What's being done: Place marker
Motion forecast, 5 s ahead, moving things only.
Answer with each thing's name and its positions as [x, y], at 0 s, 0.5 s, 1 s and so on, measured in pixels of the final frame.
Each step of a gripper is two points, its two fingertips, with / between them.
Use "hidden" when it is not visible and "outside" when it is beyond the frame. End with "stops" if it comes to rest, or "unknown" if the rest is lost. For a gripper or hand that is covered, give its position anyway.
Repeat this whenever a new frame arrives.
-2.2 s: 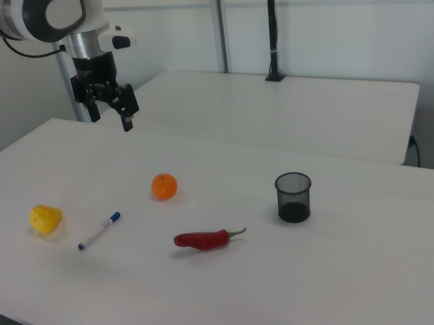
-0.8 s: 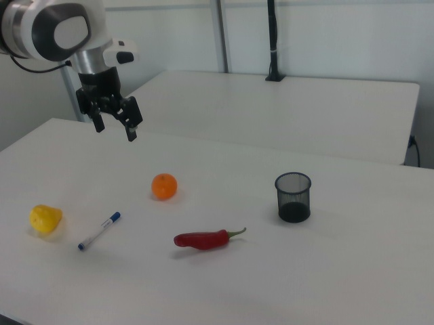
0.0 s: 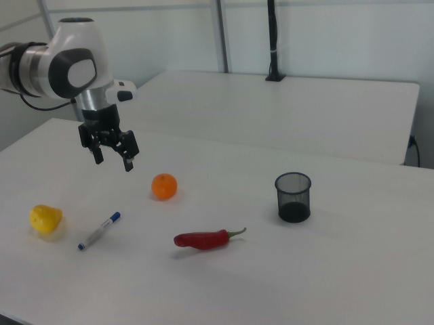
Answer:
blue and white marker: [100, 231] [100, 231] [100, 231] [100, 231] [100, 231] [100, 231] [102, 232] [106, 223] [115, 200] [145, 172] [180, 151]
gripper: [130, 170]/[103, 163] [125, 185]/[100, 178] [122, 202]/[100, 197] [122, 213]/[103, 208] [120, 220]/[103, 216] [121, 225]/[104, 221] [117, 225]/[109, 224] [118, 223]/[113, 222] [125, 193]/[121, 192] [153, 162]/[148, 161] [200, 132]/[195, 130]

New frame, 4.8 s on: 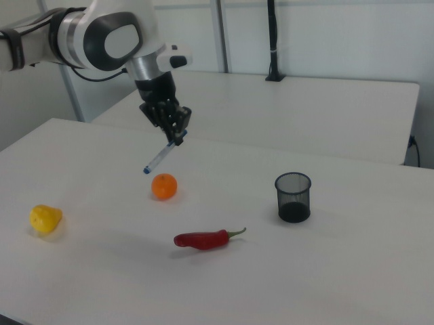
blue and white marker: [165, 152] [211, 149] [257, 145] [288, 145] [293, 155] [298, 165] [300, 174] [298, 181] [296, 189] [296, 193] [296, 193]
gripper: [180, 144]/[175, 142] [248, 121]/[242, 119] [282, 120]/[277, 118] [305, 134]/[300, 131] [313, 146]/[309, 143] [312, 152]/[308, 149] [309, 159]/[304, 155] [310, 162]/[293, 150] [310, 158]/[287, 142] [291, 141]/[269, 123] [228, 135]/[207, 115]

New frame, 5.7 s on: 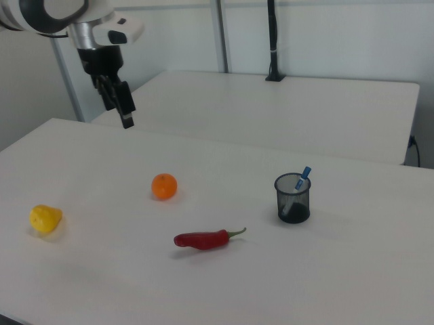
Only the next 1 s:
gripper: [129, 126]/[113, 110] [127, 131]/[102, 121] [140, 131]/[110, 123]

